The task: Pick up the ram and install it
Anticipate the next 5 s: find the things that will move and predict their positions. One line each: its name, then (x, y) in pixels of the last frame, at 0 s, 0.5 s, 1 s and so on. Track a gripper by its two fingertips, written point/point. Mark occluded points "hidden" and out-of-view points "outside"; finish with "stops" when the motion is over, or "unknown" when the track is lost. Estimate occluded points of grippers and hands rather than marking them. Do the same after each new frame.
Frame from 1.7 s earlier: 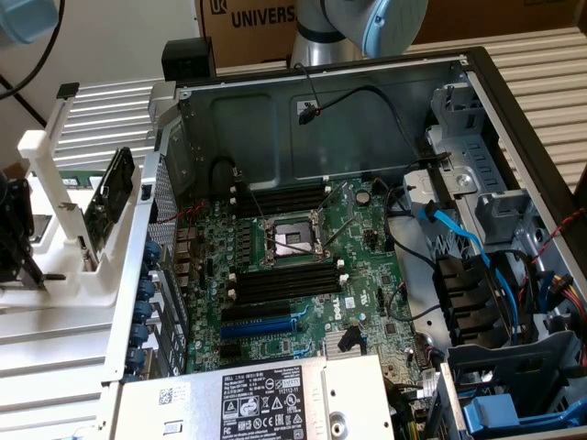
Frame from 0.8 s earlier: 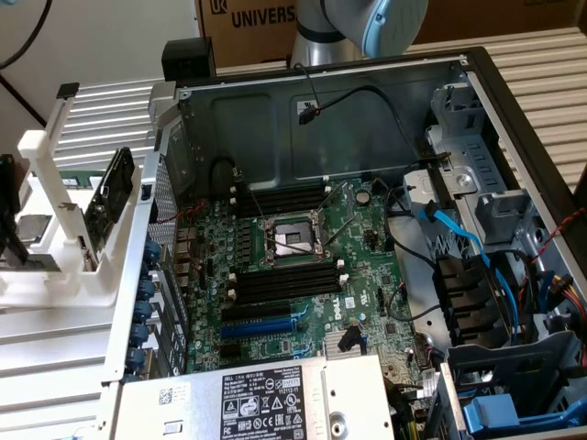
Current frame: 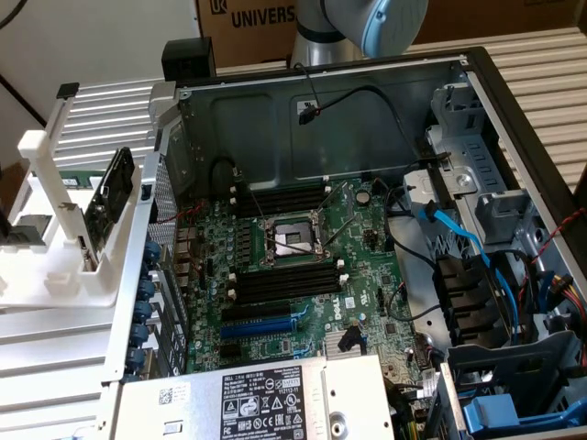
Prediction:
green RAM stick: (5, 236) (2, 220) (1, 210) (1, 203) (1, 197) (2, 186) (3, 172) (6, 166) (11, 149) (16, 126) (32, 115)
black robot gripper: (1, 237)/(4, 231) outside outside outside outside outside outside (6, 164)/(9, 159) (12, 150)/(15, 145) (22, 127)/(25, 122) (39, 116)/(41, 110)

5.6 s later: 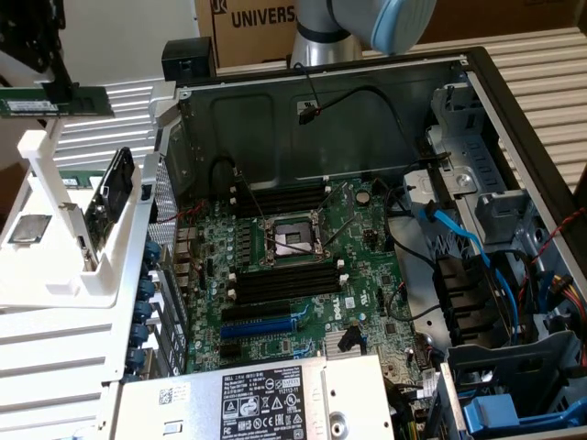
green RAM stick: (50, 102) (67, 98) (85, 95) (102, 92) (118, 91) (128, 92) (144, 92) (165, 90) (180, 89) (195, 88) (210, 87)
black robot gripper: (59, 102)/(61, 96) (77, 99)/(80, 93) (95, 96)/(98, 90) (114, 93)/(116, 87) (131, 92)/(133, 86) (141, 93)/(143, 87) (158, 92)/(159, 87) (179, 90)/(181, 84) (195, 89)/(196, 83) (210, 88)/(212, 83) (226, 87)/(227, 82)

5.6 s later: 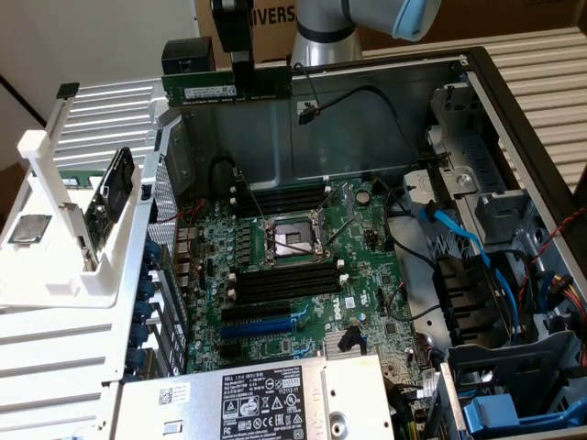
green RAM stick: (227, 86) (240, 102) (252, 117) (264, 133) (269, 134) (273, 137) (274, 142) (275, 151) (276, 161) (276, 168) (277, 174)
black robot gripper: (245, 86)/(246, 81) (257, 101)/(258, 96) (270, 116)/(270, 111) (283, 131)/(283, 126) (286, 132)/(286, 126) (289, 135)/(289, 129) (291, 140)/(291, 135) (291, 151)/(291, 145) (291, 160)/(291, 155) (291, 167)/(291, 161) (292, 173)/(292, 167)

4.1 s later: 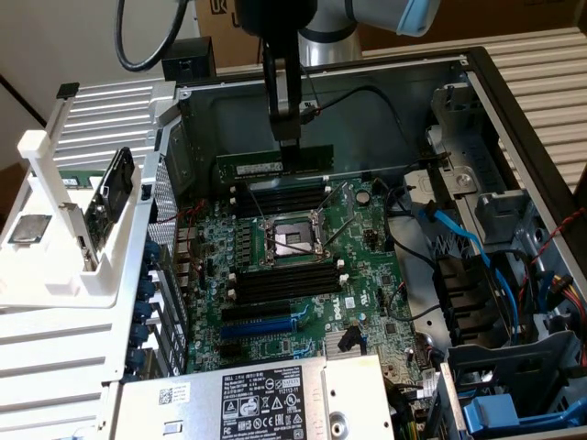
green RAM stick: (276, 163) (277, 169) (277, 175) (277, 181) (278, 187) (278, 188) (278, 188) (278, 189) (280, 192) (282, 195) (284, 198)
black robot gripper: (291, 162)/(291, 157) (291, 168)/(291, 163) (292, 174)/(292, 169) (292, 180)/(292, 174) (292, 186)/(292, 180) (293, 187)/(293, 181) (293, 187)/(293, 181) (293, 187)/(293, 181) (295, 190)/(295, 185) (297, 194)/(297, 188) (299, 197)/(299, 192)

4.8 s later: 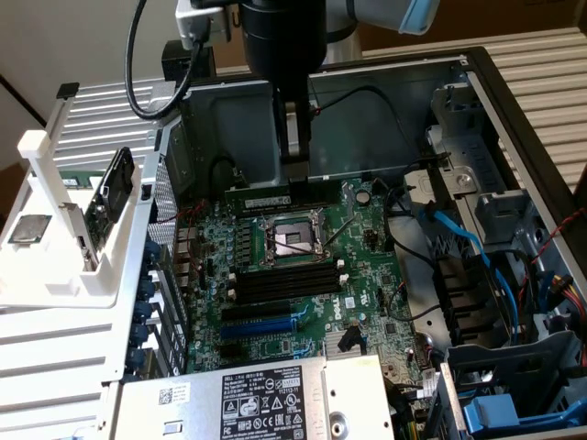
green RAM stick: (283, 197) (284, 199) (284, 202) (281, 203) (282, 213) (284, 224) (286, 231) (287, 236) (287, 240) (287, 247) (287, 257)
black robot gripper: (299, 196)/(299, 191) (300, 198)/(300, 193) (300, 201)/(300, 195) (296, 203)/(296, 198) (297, 213)/(297, 208) (299, 224)/(299, 218) (301, 231)/(301, 226) (303, 236)/(303, 231) (303, 240)/(303, 234) (304, 247)/(304, 241) (305, 257)/(305, 251)

